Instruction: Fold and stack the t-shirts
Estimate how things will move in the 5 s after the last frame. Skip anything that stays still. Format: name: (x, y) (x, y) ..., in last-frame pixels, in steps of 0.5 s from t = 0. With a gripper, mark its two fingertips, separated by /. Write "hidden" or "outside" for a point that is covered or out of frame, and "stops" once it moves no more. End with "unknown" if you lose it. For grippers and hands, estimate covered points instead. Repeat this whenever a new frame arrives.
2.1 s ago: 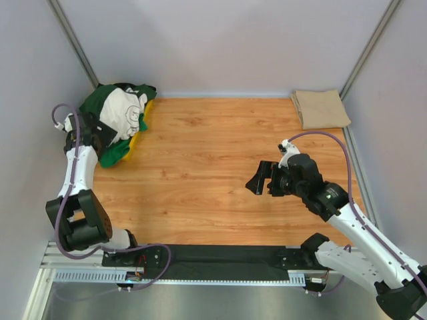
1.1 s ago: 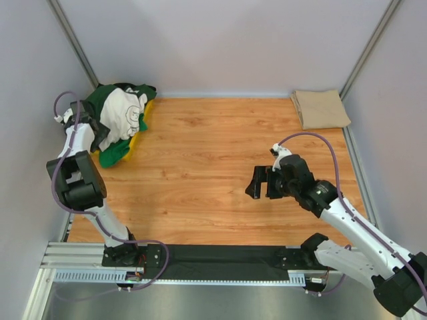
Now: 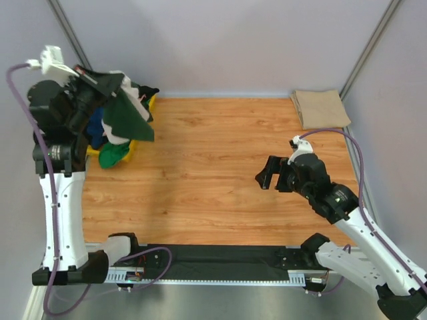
white and green t-shirt: (125, 111) (179, 137) (212, 122) (225, 185) (222, 187) (230, 171) (260, 158) (290, 186) (269, 180) (236, 164) (230, 181)
yellow bin of clothes: (116, 124) (116, 124) (130, 132) (145, 135) (145, 135) (139, 135) (124, 135) (110, 136) (107, 136) stops
robot's left gripper: (123, 73)/(123, 73) (218, 134)/(218, 134) (247, 64)/(247, 64) (247, 157)/(258, 156) (174, 126)/(194, 128) (159, 129)/(176, 128) (120, 128)/(135, 121) (135, 122)/(150, 119) (142, 135)/(155, 133) (127, 123)/(143, 117) (141, 174)/(156, 170)
robot's right gripper: (256, 177)/(279, 178) (254, 175)/(276, 177) (279, 169)/(302, 173) (279, 182)/(302, 188) (244, 199)/(267, 202) (250, 200)/(250, 200) (309, 159)/(310, 159) (292, 178)/(292, 178) (251, 162)/(251, 162) (280, 162)/(301, 171) (241, 184)/(263, 187)

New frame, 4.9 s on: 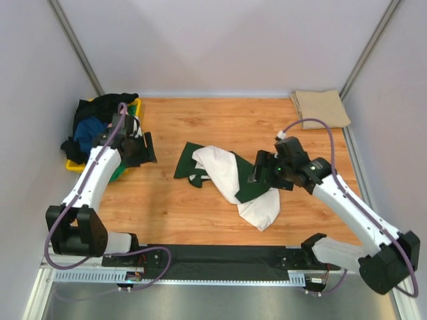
white and green t-shirt: (230, 181) (231, 181) (231, 181) (238, 169) (255, 142) (256, 161) (252, 177) (252, 176) (247, 155) (231, 103) (233, 158)
robot's left gripper: (140, 164)/(155, 160) (143, 169)/(158, 165) (146, 168)/(160, 165) (146, 168)/(161, 165) (144, 164)/(158, 161) (141, 161)/(155, 157) (181, 149)/(195, 147) (196, 150)/(204, 148) (201, 114)/(201, 114) (111, 102)/(111, 102) (141, 185)/(148, 180)
robot's right gripper: (251, 180)/(273, 185) (241, 173)/(262, 175) (257, 165)/(277, 167) (268, 170)/(269, 170) (272, 90)/(272, 90) (309, 168)/(309, 168) (310, 172)/(310, 172) (305, 168)/(305, 168) (297, 128)/(297, 128) (350, 123)/(350, 123) (320, 167)/(320, 167)

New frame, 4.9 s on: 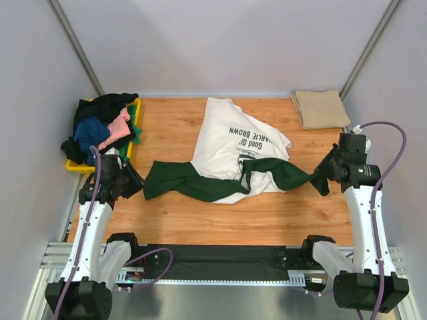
white and green t-shirt: (234, 158) (230, 158) (221, 160) (220, 160) (220, 160) (220, 160) (215, 159) (214, 162) (217, 165) (191, 166) (223, 185)
robot's left gripper: (140, 187)/(147, 183) (159, 175)/(166, 172) (140, 174)/(151, 170) (158, 200)/(167, 196) (170, 204)/(179, 199) (175, 199)/(175, 199) (160, 164)/(160, 164) (131, 137)/(131, 137) (172, 125)/(172, 125) (88, 84)/(88, 84) (57, 72)/(57, 72)
robot's right gripper: (320, 169)/(320, 169) (267, 181)/(267, 181) (185, 191)/(207, 184) (259, 159)/(279, 164) (271, 159)/(286, 168) (272, 158)/(273, 158) (282, 140)/(282, 140) (314, 121)/(314, 121) (301, 158)/(301, 158) (350, 137)/(350, 137) (388, 145)/(388, 145)

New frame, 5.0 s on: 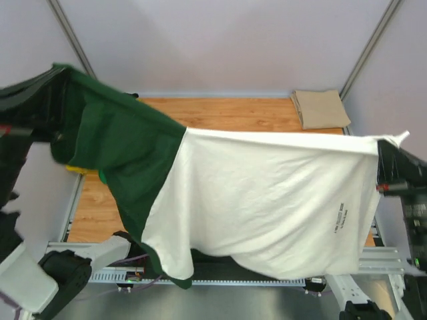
white and green t-shirt: (230, 188) (234, 179) (236, 173) (236, 172) (226, 167) (214, 162) stops
robot's left gripper: (68, 62)/(68, 62) (155, 87)/(169, 88) (162, 135)/(178, 134) (177, 171)/(190, 168) (169, 126)/(182, 125) (141, 123)/(157, 120) (141, 206)/(156, 201) (145, 221)/(158, 213) (155, 220)/(163, 215) (159, 201)/(159, 201) (144, 200)/(144, 200)
robot's right gripper: (385, 137)/(385, 137) (303, 125)/(325, 137) (286, 147)/(306, 159) (275, 157)/(293, 168) (243, 168)/(260, 178) (252, 151)/(271, 161) (268, 188)/(287, 202) (274, 198)/(286, 209) (282, 199)/(282, 199) (293, 193)/(293, 193) (303, 192)/(303, 192)

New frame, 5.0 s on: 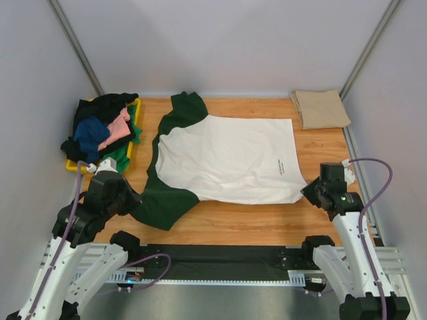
white and green t-shirt: (217, 162) (217, 151) (218, 146) (218, 144) (218, 144) (220, 133) (223, 134) (223, 165) stops
robot's left gripper: (143, 197)/(143, 197) (154, 156)/(154, 156) (159, 132)/(168, 128) (142, 158)/(156, 151) (151, 181)/(164, 171) (159, 147)/(159, 147) (148, 146)/(148, 146) (143, 195)/(150, 189) (139, 150)/(150, 143) (171, 108)/(183, 104) (186, 112)/(190, 110)
robot's right gripper: (303, 192)/(303, 192) (297, 173)/(297, 173) (280, 146)/(296, 159) (287, 167)/(302, 182) (288, 171)/(292, 174) (290, 158)/(290, 158) (300, 161)/(300, 161) (299, 181)/(309, 199) (299, 151)/(314, 168) (289, 135)/(307, 147) (288, 136)/(306, 143)

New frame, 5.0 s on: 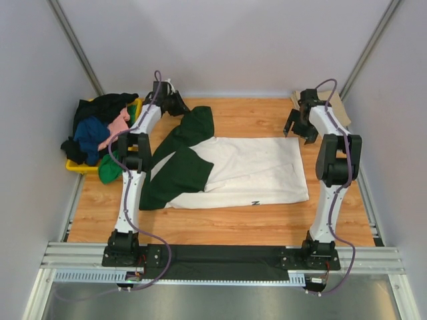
white and green t-shirt: (222, 168) (222, 167) (219, 162) (221, 173) (221, 179) (221, 179) (214, 166) (206, 181) (206, 181) (211, 173) (215, 160)
robot's left gripper: (187, 112)/(190, 111) (187, 107)/(187, 107) (172, 81)/(172, 81) (159, 145)/(159, 145) (149, 195)/(159, 190) (163, 186)/(170, 181) (187, 133)/(192, 130) (193, 88)/(211, 87) (165, 175)/(179, 172) (165, 180)/(178, 178) (167, 183)/(180, 181)
robot's right gripper: (288, 137)/(306, 143) (295, 140)/(295, 140) (298, 138)/(298, 138) (299, 151)/(299, 151) (294, 147)/(313, 156) (263, 164)/(279, 170) (229, 188)/(244, 193) (222, 166)/(242, 170) (187, 133)/(201, 134) (207, 126)/(218, 131) (210, 113)/(223, 121)

